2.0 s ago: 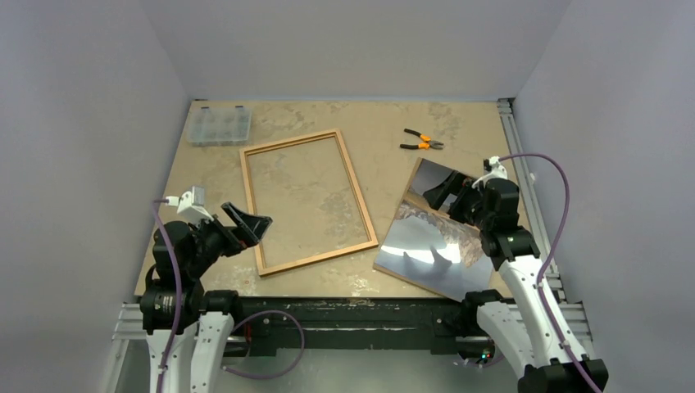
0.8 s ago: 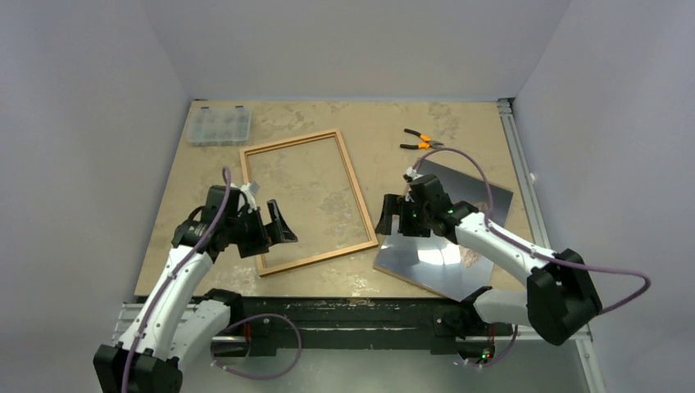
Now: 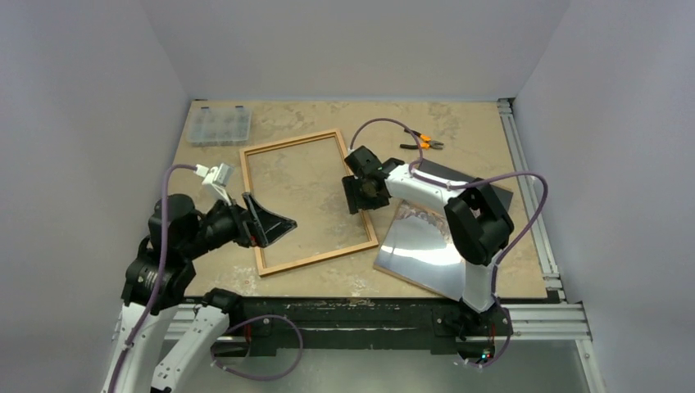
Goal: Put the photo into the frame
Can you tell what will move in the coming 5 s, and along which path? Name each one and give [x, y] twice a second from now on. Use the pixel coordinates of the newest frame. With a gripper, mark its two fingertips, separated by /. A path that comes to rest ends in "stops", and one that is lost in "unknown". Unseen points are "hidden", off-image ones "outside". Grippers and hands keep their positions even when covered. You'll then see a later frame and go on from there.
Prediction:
wooden picture frame: [304, 200] [304, 200] [304, 200] [305, 201] [310, 204] [310, 204] [314, 198] [319, 189] stops
robot's left gripper: [276, 218]/[295, 221] [260, 197]/[275, 207] [258, 201]/[275, 208] [255, 205]/[273, 209] [258, 206]/[276, 208] [259, 206]/[277, 208] [260, 206]/[277, 207] [260, 206]/[277, 206] [263, 206]/[280, 205] stops
robot's right gripper: [354, 211]/[371, 207] [360, 207]/[372, 203] [362, 211]/[367, 209] [364, 212]/[367, 212] [366, 219]/[379, 216] [364, 208]/[367, 207] [369, 207]/[372, 207] [372, 202]/[375, 202] [362, 198]/[378, 199] [356, 188]/[374, 188] [363, 186]/[369, 185]

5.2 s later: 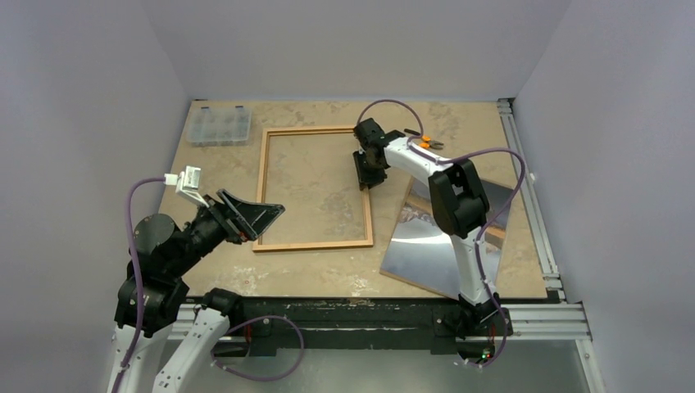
robot's left gripper: [266, 207]/[283, 204] [266, 207]/[283, 204] [276, 212]/[291, 209] [290, 221]/[307, 213] [298, 243]/[322, 239] [324, 256]/[352, 260] [348, 244]/[374, 250] [355, 244]/[381, 249] [359, 244]/[385, 249] [362, 242]/[388, 247] [364, 241]/[391, 246]
robot's right gripper: [362, 187]/[366, 187] [357, 190]/[362, 189] [365, 199]/[391, 196] [395, 218]/[424, 219] [406, 233]/[436, 237] [426, 230]/[455, 242] [426, 230]/[454, 242] [411, 227]/[439, 235] [403, 221]/[431, 228] [438, 204]/[464, 220] [445, 222]/[469, 239]

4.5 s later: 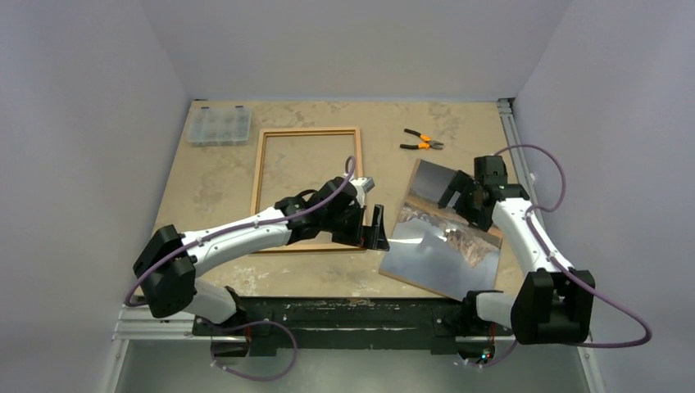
robot's left gripper: [362, 242]/[388, 247] [364, 242]/[391, 246] [362, 238]/[388, 241] [360, 238]/[386, 240] [363, 238]/[388, 240] [365, 241]/[389, 244] [386, 225]/[411, 229] [394, 220]/[420, 219] [389, 222]/[417, 219] [374, 225]/[402, 223] [383, 229]/[411, 228]
robot's right gripper: [441, 205]/[467, 222] [444, 222]/[469, 239] [427, 224]/[454, 235] [412, 224]/[439, 232] [392, 224]/[418, 229] [412, 206]/[437, 217] [426, 229]/[450, 244] [426, 228]/[449, 244] [426, 229]/[449, 244] [425, 229]/[449, 244] [430, 228]/[455, 243]

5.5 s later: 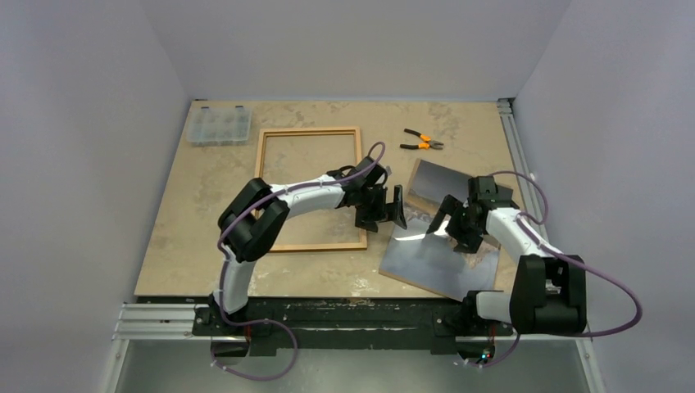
clear glossy sheet: [448, 230] [448, 230] [447, 229] [446, 229] [439, 229] [399, 226] [384, 225] [377, 225] stops
robot's left gripper: [380, 230]/[406, 227] [391, 230]/[411, 226] [396, 225]/[407, 223] [401, 227]/[408, 225] [398, 228]/[398, 228] [354, 215]/[354, 215] [321, 227]/[321, 227] [289, 232]/[319, 227] [292, 238]/[321, 232] stops
robot's right gripper: [428, 232]/[452, 248] [423, 227]/[445, 244] [419, 224]/[440, 241] [419, 223]/[439, 239] [416, 223]/[437, 238] [417, 216]/[438, 229] [414, 223]/[436, 236] [413, 229]/[434, 241] [410, 227]/[428, 240] [403, 215]/[414, 226] [398, 214]/[404, 222]

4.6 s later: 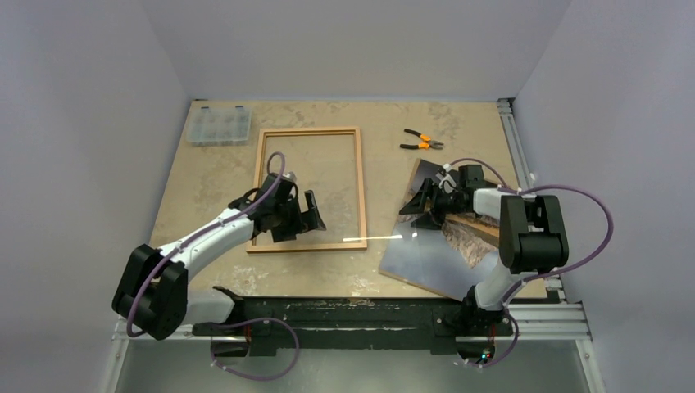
clear glossy sheet: [376, 225] [376, 225] [370, 224] [364, 221] [363, 220] [365, 222] [367, 225] [370, 228] [386, 213] [412, 204] [438, 207]
robot's left gripper: [298, 236]/[324, 228] [297, 240]/[324, 232] [301, 241]/[326, 232] [301, 241]/[326, 233] [300, 240]/[325, 232] [292, 242]/[318, 235] [291, 243]/[318, 237] [294, 245]/[320, 239] [295, 243]/[320, 237] [309, 234]/[336, 232] [348, 232]/[376, 234]
robot's right gripper: [401, 214]/[410, 224] [398, 216]/[403, 223] [392, 216]/[394, 220] [382, 217]/[383, 218] [384, 218]/[384, 218] [391, 231]/[391, 231] [390, 229]/[398, 234] [392, 226]/[395, 227] [394, 223]/[394, 223] [419, 188]/[419, 188] [454, 186]/[454, 186]

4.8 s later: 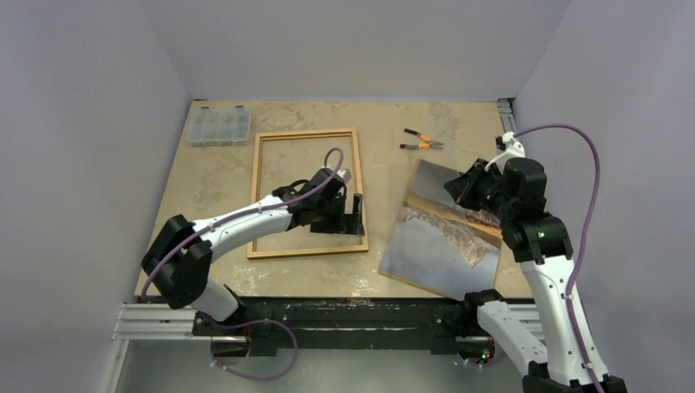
wooden picture frame: [307, 192] [312, 194] [317, 197] [326, 200] [336, 204] [341, 205] stops
landscape photo: [448, 230] [448, 230] [448, 230] [451, 230] [456, 231] [458, 231] stops
clear glossy sheet: [435, 205] [443, 210] [450, 214] [453, 216] [455, 217] [454, 217] [449, 214] [444, 212] [438, 210] [425, 204] [407, 198]
robot's left gripper: [336, 231]/[363, 233] [354, 237]/[378, 241] [370, 248]/[376, 248] [380, 259]/[386, 260] [391, 265]/[396, 266] [378, 257]/[400, 258] [312, 228]/[335, 223] [269, 249]/[291, 244] [280, 254]/[288, 252] [285, 256]/[295, 253] [280, 239]/[302, 233]
robot's right gripper: [447, 183]/[447, 183] [459, 189]/[459, 189] [464, 185]/[464, 185] [468, 185]/[468, 185] [469, 185]/[469, 185] [469, 187]/[469, 187] [461, 189]/[461, 189] [455, 187]/[455, 187] [449, 186]/[449, 186] [441, 184]/[441, 184] [424, 176]/[424, 176]

